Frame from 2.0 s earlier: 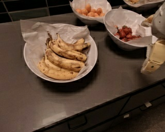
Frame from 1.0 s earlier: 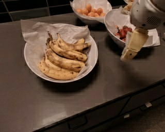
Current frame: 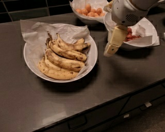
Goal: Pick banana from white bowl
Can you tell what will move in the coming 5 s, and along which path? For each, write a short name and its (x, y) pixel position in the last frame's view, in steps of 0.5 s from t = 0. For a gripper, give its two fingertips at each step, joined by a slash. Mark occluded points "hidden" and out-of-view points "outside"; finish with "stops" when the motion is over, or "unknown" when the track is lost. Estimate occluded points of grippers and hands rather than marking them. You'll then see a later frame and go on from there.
robot gripper with cream fingers: (107, 55)/(104, 9) (91, 59)/(88, 16) (83, 61)/(78, 20) (78, 63)/(73, 24) (74, 65)/(70, 28) (70, 65)/(68, 36) (67, 64)/(65, 40) (66, 64)/(64, 41) (67, 63)/(65, 41) (67, 62)/(65, 41) (67, 62)/(66, 40)

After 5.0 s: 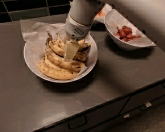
robot gripper with cream fingers: (67, 62)/(66, 40) (67, 61)/(66, 40) (67, 60)/(66, 40) (66, 61)/(65, 40) (65, 60)/(65, 41) (64, 59)/(64, 41) (63, 58)/(64, 41) (62, 57)/(63, 42) (62, 57)/(63, 42) (63, 56)/(63, 41) (63, 56)/(64, 41)

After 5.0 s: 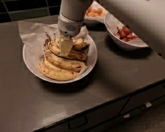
robot gripper with cream fingers: (63, 56)/(64, 41) (63, 56)/(64, 41) (63, 55)/(64, 41) (64, 56)/(64, 42) (64, 57)/(65, 43) (65, 56)/(65, 42) (64, 56)/(65, 42) (63, 56)/(64, 42) (61, 57)/(62, 43) (58, 58)/(59, 44) (58, 59)/(59, 45)

